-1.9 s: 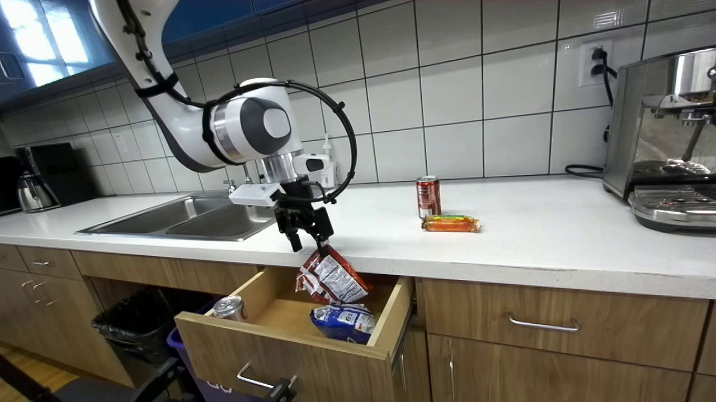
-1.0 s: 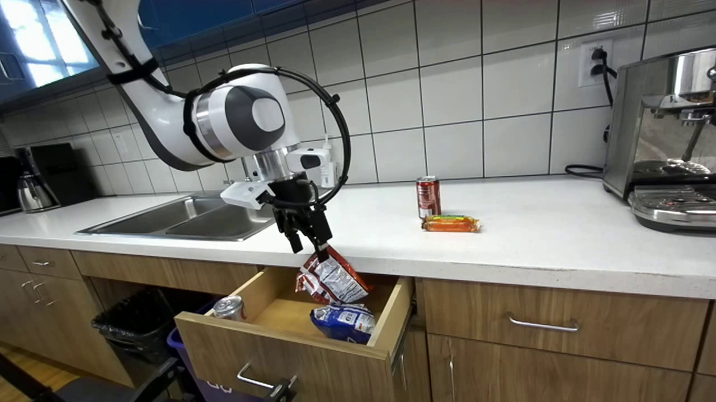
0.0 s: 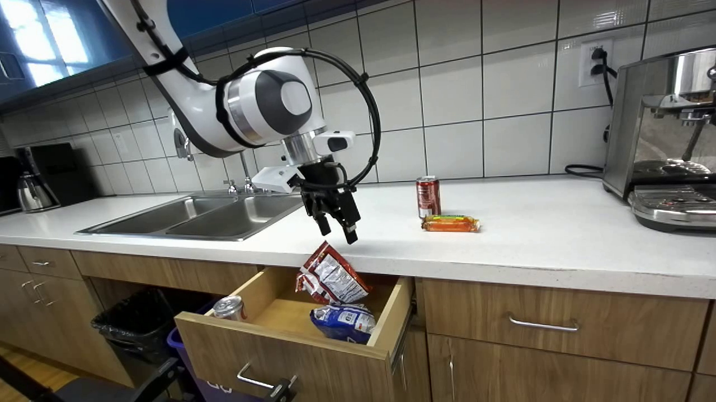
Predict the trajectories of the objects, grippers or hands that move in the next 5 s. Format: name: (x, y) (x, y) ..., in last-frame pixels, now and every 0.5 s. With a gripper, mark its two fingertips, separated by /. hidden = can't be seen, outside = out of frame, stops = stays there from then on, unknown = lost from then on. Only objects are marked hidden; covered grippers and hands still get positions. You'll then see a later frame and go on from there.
gripper: (353, 241)/(327, 235) (356, 247)/(330, 242) (356, 252)/(329, 247) (358, 261)/(330, 256) (353, 271)/(325, 267) (347, 274)/(319, 270) (355, 279)/(327, 274) (366, 282)/(338, 278) (369, 279)/(340, 275) (370, 272)/(342, 268) (357, 269)/(327, 267)

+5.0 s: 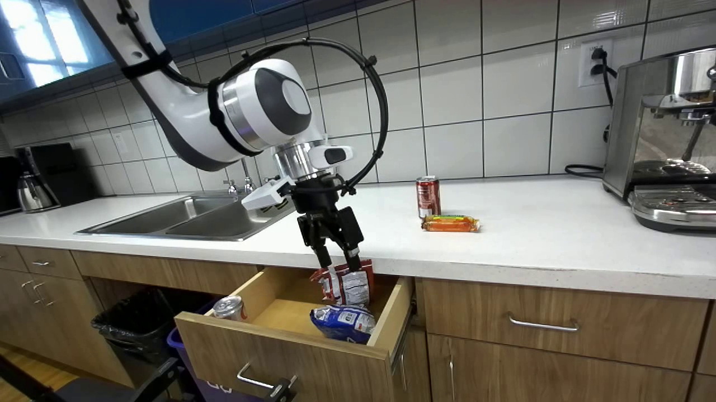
wooden drawer: (298, 331) (298, 331) (298, 331) (298, 331) (298, 331) (298, 331) (299, 329) (303, 326) (307, 324) (311, 319) (315, 316)
blue snack bag: (343, 324) (343, 324) (343, 324) (343, 324) (343, 324) (343, 324) (344, 322) (347, 317) (350, 313) (353, 308) (356, 304)
silver soda can: (230, 313) (230, 313) (230, 313) (230, 313) (230, 313) (230, 313) (232, 311) (237, 307) (242, 303) (249, 297) (256, 292)
gripper: (357, 269)/(327, 267) (332, 276)/(301, 275) (306, 294)/(274, 292) (292, 301)/(261, 298) (282, 319)/(250, 314) (276, 340)/(242, 335) (277, 353)/(241, 348) (292, 345)/(255, 344) (302, 336)/(267, 336) (312, 330)/(278, 331) (323, 327)/(290, 328)

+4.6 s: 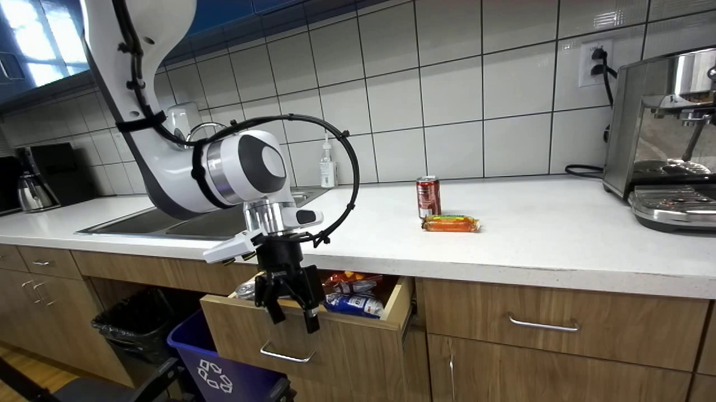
wooden drawer: (312, 318) (316, 315) (320, 312) (324, 308) (329, 305) stops
blue snack bag: (354, 307) (357, 303) (359, 299) (362, 295) hidden hidden hidden hidden hidden hidden hidden
silver soda can: (251, 296) (257, 291) (263, 286) (268, 282) (274, 277) (278, 273) stops
gripper: (314, 331)/(280, 331) (325, 326)/(292, 327) (330, 319)/(298, 320) (337, 311)/(305, 313) (344, 304)/(312, 306) (351, 298)/(319, 301) (353, 297)/(321, 300) (357, 297)/(323, 300) (360, 291)/(325, 295) (359, 280)/(324, 286) (357, 261)/(323, 267)

